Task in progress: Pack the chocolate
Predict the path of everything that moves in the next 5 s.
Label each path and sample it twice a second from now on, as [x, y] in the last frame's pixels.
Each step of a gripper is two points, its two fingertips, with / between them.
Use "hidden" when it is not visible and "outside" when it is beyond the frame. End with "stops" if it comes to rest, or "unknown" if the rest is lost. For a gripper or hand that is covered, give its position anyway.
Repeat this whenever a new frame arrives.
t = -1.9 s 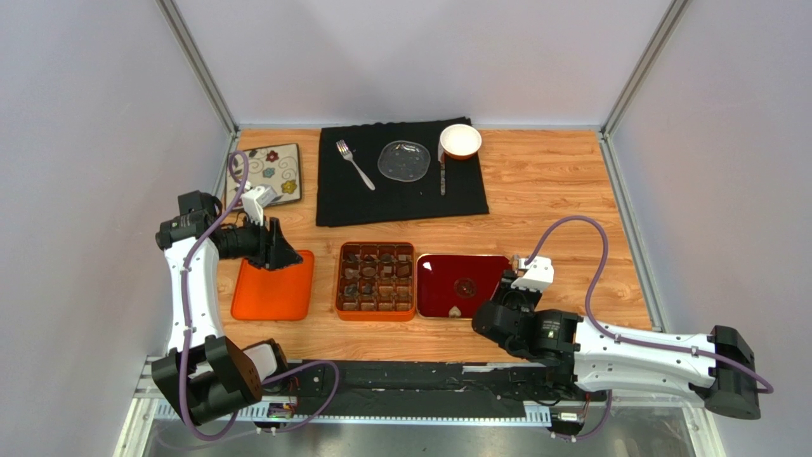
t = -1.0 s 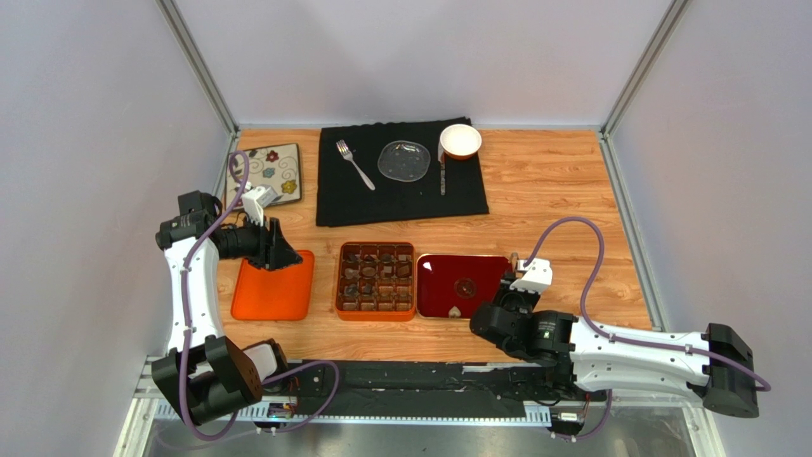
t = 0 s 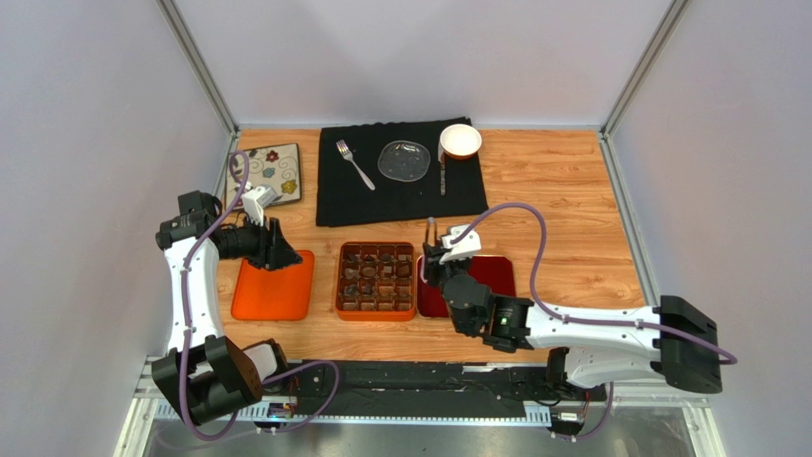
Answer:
pink-tipped metal tongs: [428, 250] [385, 256] [377, 264] [376, 263] [378, 262] [401, 255] [444, 262] [454, 277] [453, 283] stops
robot's right gripper: [426, 244]/[435, 243] [381, 251]/[389, 248] [373, 257]/[381, 254] [371, 256]/[380, 252] [372, 256]/[383, 252] [396, 250]/[406, 247] [441, 257]/[452, 255] [454, 273]/[465, 270] [453, 278]/[465, 275] [450, 279]/[461, 277] [449, 283]/[460, 281]

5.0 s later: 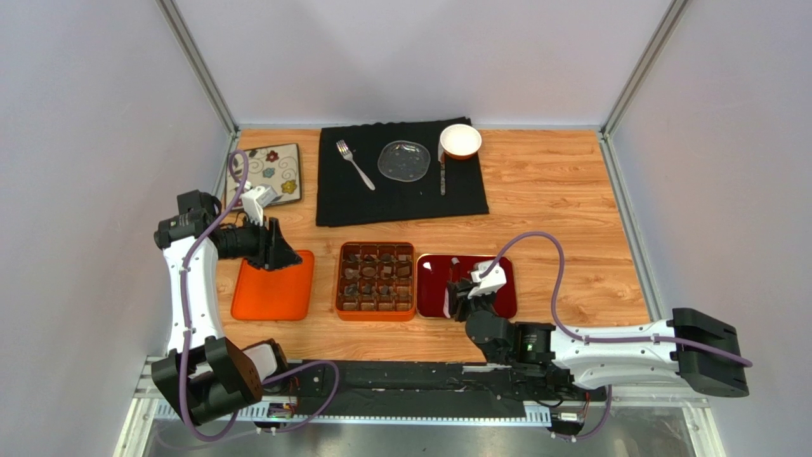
pink-tipped metal tongs: [450, 287] [453, 287] [457, 284] [457, 279] [456, 286] [457, 290] [458, 279] [416, 270] [392, 249] [362, 245] [347, 236]
robot's left gripper: [293, 255]/[301, 259] [293, 256]/[302, 260] [293, 256]/[301, 260] [293, 256]/[301, 260] [293, 256]/[301, 260] [293, 255]/[301, 258] [293, 255]/[302, 258] [333, 251]/[336, 267] [349, 259]/[347, 284] stops
robot's right gripper: [449, 283]/[460, 281] [451, 283]/[460, 281] [455, 278]/[463, 276] [455, 273]/[463, 272] [454, 282]/[464, 280] [455, 284]/[463, 283] [458, 276]/[463, 275] [412, 263]/[416, 262] [397, 243]/[399, 240] [364, 235]/[366, 232] [348, 227]/[349, 224]

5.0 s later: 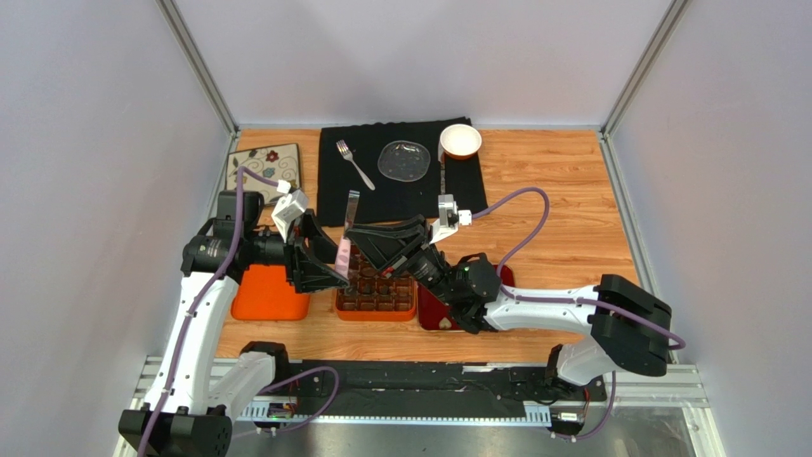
pink-tipped metal tongs: [346, 236] [358, 236] [374, 222] [351, 82] [363, 109] [387, 262] [388, 275] [387, 272] [387, 275] stops
robot's left gripper: [353, 261]/[350, 281] [355, 271]/[354, 274] [360, 252]/[360, 254] [379, 122]/[378, 125] [357, 133]/[358, 138] [356, 269]/[355, 274] [359, 272]/[358, 277] [359, 271]/[358, 276] [359, 273]/[358, 278] stops
robot's right gripper: [349, 227]/[350, 225] [355, 231]/[356, 229] [426, 251]/[437, 215] [439, 275]/[449, 229] [455, 280]/[465, 231] [427, 292]/[438, 245] [392, 307]/[401, 265] [379, 291]/[391, 258] [385, 286]/[392, 266] [390, 283]/[394, 271] [389, 286]/[391, 278]

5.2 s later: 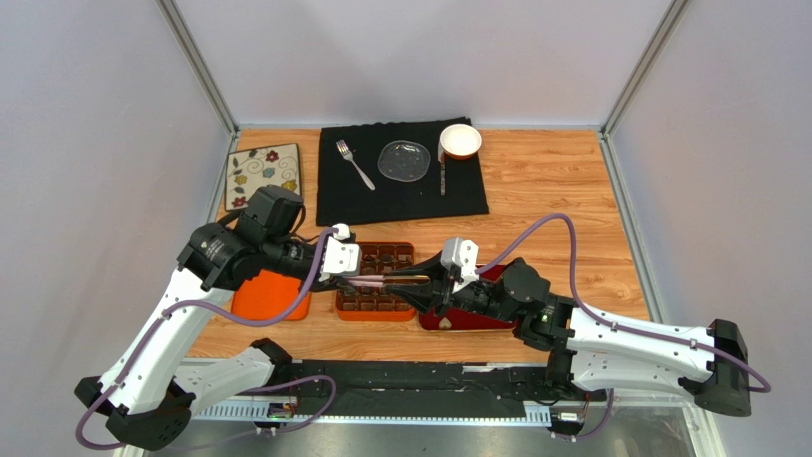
pink-tipped metal tongs: [384, 281] [385, 282] [417, 278] [461, 290] [467, 298] [469, 307] [466, 311] [466, 314] stops
robot's left gripper: [357, 280]/[357, 285] [359, 280]/[359, 285] [350, 240]/[357, 279] [309, 236]/[329, 248] [313, 257]/[332, 267] [312, 254]/[332, 265] [313, 252]/[332, 263] stops
robot's right gripper: [384, 288]/[388, 276] [385, 288]/[387, 280] [421, 278]/[425, 272] [454, 291]/[459, 287] [457, 298]/[462, 296] [456, 305]/[462, 302] [453, 309]/[462, 304] [454, 313]/[464, 308] [456, 316]/[467, 311] stops

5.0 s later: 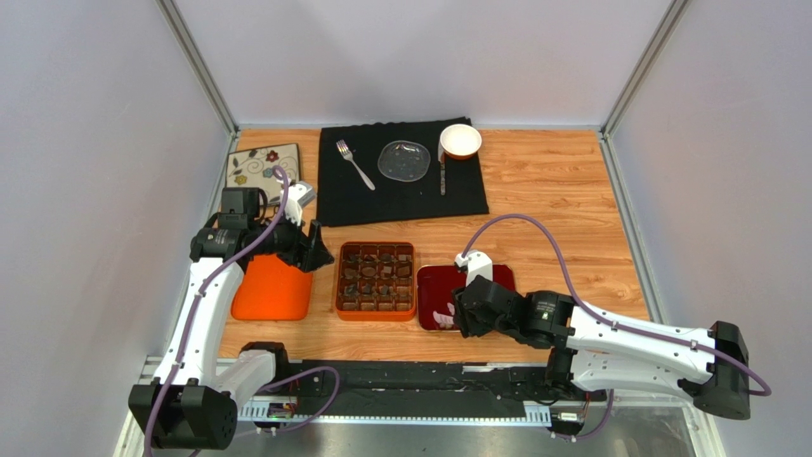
tan heart-shaped chocolate: [444, 324] [444, 324] [444, 324] [444, 324] [444, 324] [444, 321] [442, 315] [439, 310] [436, 307] [433, 305] [431, 299]
robot's right gripper: [455, 321]/[467, 315] [460, 319]/[469, 314] [467, 323]/[475, 319] [470, 329]/[479, 324] [469, 333]/[478, 329] [467, 331]/[476, 326] [464, 326]/[472, 322] [459, 321]/[468, 317] [457, 321]/[464, 317] stops

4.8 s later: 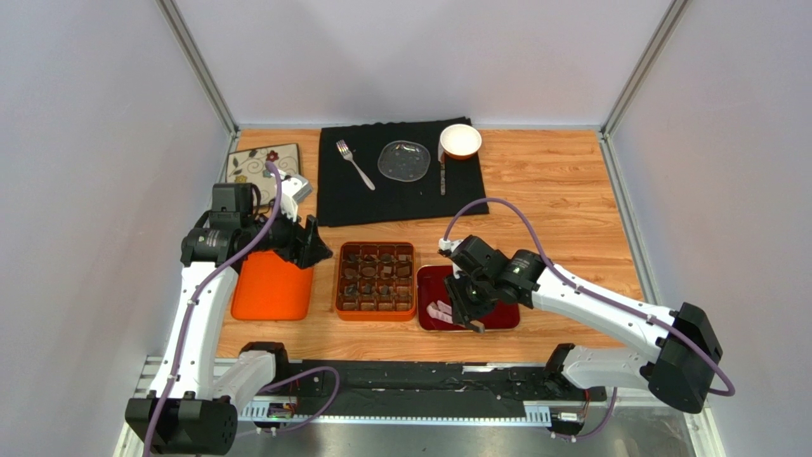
tan heart-shaped chocolate: [433, 305] [428, 291] [428, 288] [428, 287] [427, 287] [426, 286] [425, 285] stops

